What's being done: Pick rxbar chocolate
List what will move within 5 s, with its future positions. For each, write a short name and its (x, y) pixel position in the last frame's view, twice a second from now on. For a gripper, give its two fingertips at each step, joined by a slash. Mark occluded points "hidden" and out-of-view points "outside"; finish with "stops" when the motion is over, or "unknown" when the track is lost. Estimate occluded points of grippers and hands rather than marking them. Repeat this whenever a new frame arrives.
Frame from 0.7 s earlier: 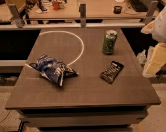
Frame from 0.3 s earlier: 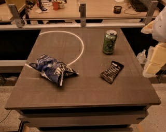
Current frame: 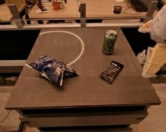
robot gripper: (139, 30)/(144, 77) (123, 37)/(143, 80) (112, 43)/(141, 81) (105, 48)/(139, 81) (103, 49)/(138, 80) (102, 51)/(138, 80) (101, 54)/(138, 79) (99, 56)/(137, 77) (97, 58)/(135, 75) (98, 60)/(131, 75) (101, 64)/(125, 76)

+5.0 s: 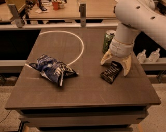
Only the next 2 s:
dark chocolate RXBAR: (112, 72) (111, 72) (110, 71) (112, 68) (116, 60)
robot gripper: (101, 64)/(125, 76) (103, 65)/(122, 74) (106, 65)/(120, 73) (109, 63)/(120, 70) (115, 54)/(124, 64)

